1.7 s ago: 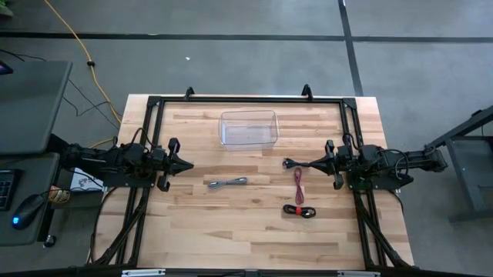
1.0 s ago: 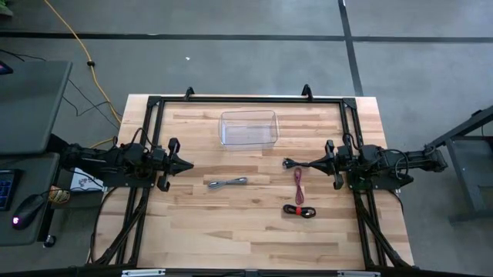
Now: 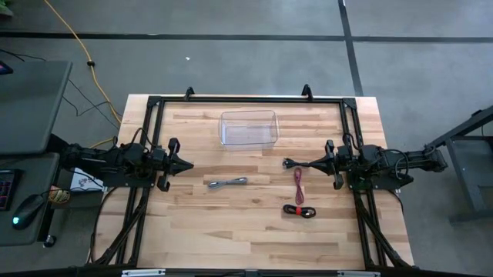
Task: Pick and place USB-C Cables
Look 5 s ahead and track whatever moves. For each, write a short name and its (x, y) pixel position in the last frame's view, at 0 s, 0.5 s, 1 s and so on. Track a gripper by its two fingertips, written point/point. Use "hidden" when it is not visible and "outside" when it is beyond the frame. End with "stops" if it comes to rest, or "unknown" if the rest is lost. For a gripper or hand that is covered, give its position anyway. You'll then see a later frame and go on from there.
grey coiled cable: (228, 182) (228, 182) (228, 182) (228, 182) (228, 182) (228, 182) (228, 182) (228, 182) (228, 174) (222, 158) (212, 150)
robot's left gripper: (193, 167)/(193, 167) (193, 167)/(193, 167) (193, 167)/(193, 167) (190, 161)/(190, 161) (203, 148)/(202, 160) (226, 155)/(226, 169) (230, 180)/(230, 193) (227, 180)/(229, 191) (227, 177)/(227, 178) (220, 152)/(220, 152) (213, 150)/(213, 150)

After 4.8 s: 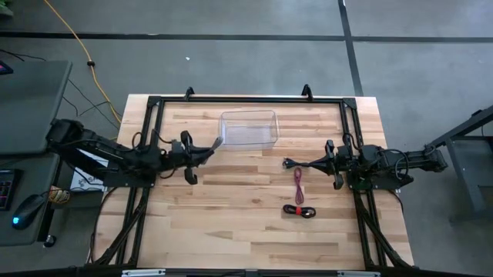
grey coiled cable: (212, 150) (212, 149) (211, 147) (212, 147) (212, 148) (226, 137) (243, 124) (252, 121) (247, 126) stops
robot's left gripper: (213, 151)/(213, 151) (213, 149)/(213, 149) (213, 148)/(213, 148) (214, 148)/(214, 148) (214, 148)/(214, 148) (215, 146)/(215, 146) (240, 124)/(240, 124) (252, 120)/(252, 120) (249, 126)/(249, 126) (247, 130)/(247, 130) (245, 133)/(245, 133)

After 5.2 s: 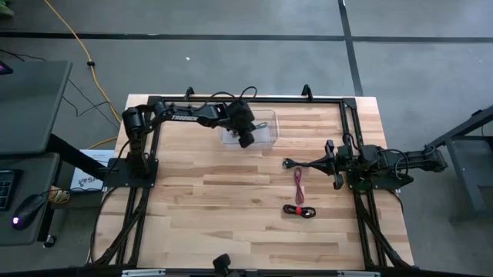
robot's left gripper: (251, 130)/(251, 130) (252, 125)/(252, 125) (246, 130)/(246, 130) (246, 131)/(248, 132) (246, 126)/(251, 129) (236, 97)/(240, 102) (218, 113)/(220, 121) (211, 133)/(211, 141) stops
robot's right gripper: (310, 164)/(310, 164) (310, 164)/(310, 164) (310, 164)/(310, 164) (310, 164)/(310, 164) (310, 164)/(310, 164) (310, 165)/(310, 164) (310, 164)/(310, 164) (310, 165)/(310, 165) (310, 165)/(310, 165) (316, 150)/(316, 150) (307, 153)/(308, 150)

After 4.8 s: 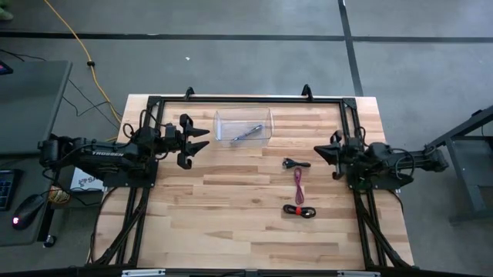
small black coiled cable: (296, 163) (296, 163) (296, 163) (296, 163) (296, 163) (296, 163) (296, 163) (297, 162) (291, 159) (275, 153) (262, 141)
robot's right gripper: (314, 148)/(314, 148) (302, 159)/(305, 151) (296, 161)/(301, 153) (294, 166)/(299, 159) (296, 168)/(299, 161) (294, 167)/(298, 159) (294, 167)/(298, 160) (298, 165)/(299, 164) (294, 162)/(294, 161) (268, 158)/(268, 157) (260, 143)/(260, 142)

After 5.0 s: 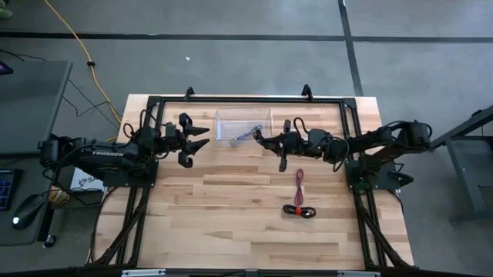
small black coiled cable: (262, 141) (262, 141) (246, 118) (241, 120) (243, 121) (245, 121) (246, 125) stops
robot's right gripper: (260, 143)/(260, 142) (260, 143)/(260, 142) (246, 120)/(246, 119) (240, 124)/(240, 123) (242, 125)/(242, 125) (243, 127)/(244, 126) (242, 127)/(244, 125) (241, 125)/(246, 121) (248, 123)/(253, 117) (274, 136)/(279, 129) (280, 139)/(282, 130)

